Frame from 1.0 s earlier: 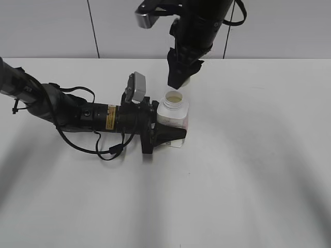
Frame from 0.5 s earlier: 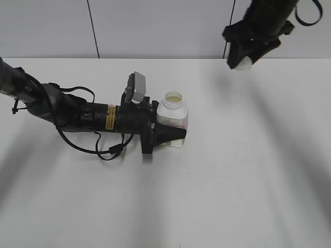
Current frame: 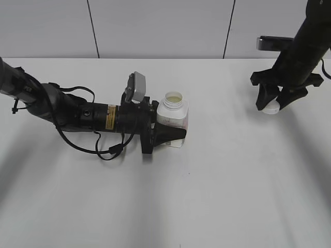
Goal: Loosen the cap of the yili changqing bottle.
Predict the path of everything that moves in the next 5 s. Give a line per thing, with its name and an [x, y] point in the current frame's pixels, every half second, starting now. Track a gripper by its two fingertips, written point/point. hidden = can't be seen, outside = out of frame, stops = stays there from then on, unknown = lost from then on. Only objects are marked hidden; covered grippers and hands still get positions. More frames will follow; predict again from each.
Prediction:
white bottle cap: [270, 107] [267, 115] [264, 123] [259, 127] stops
robot's left gripper: [184, 123]/[186, 136] [184, 124]/[186, 136] [184, 124]/[186, 136] [184, 124]/[186, 136] [182, 126]/[185, 142] [185, 114]/[187, 131] [188, 94]/[189, 111] [188, 33]/[192, 49] outside [1, 18]/[31, 18] [2, 76]/[33, 78]
robot's right gripper: [259, 108]/[275, 108] [257, 124]/[273, 124] [256, 124]/[271, 124] [250, 124]/[271, 125] [250, 124]/[271, 126] [251, 125]/[272, 127] [255, 109]/[277, 111] [262, 86]/[285, 88] [265, 66]/[288, 68] [264, 56]/[288, 59] [270, 58]/[294, 60]

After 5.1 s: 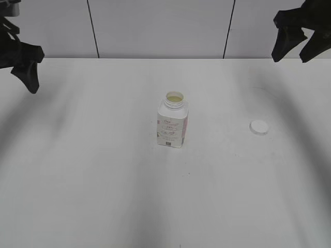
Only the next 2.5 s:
robot's left gripper: outside/[31, 83] outside/[26, 82] outside outside stops
robot's right gripper: [275, 59]/[299, 59] [315, 60]/outside outside outside stops

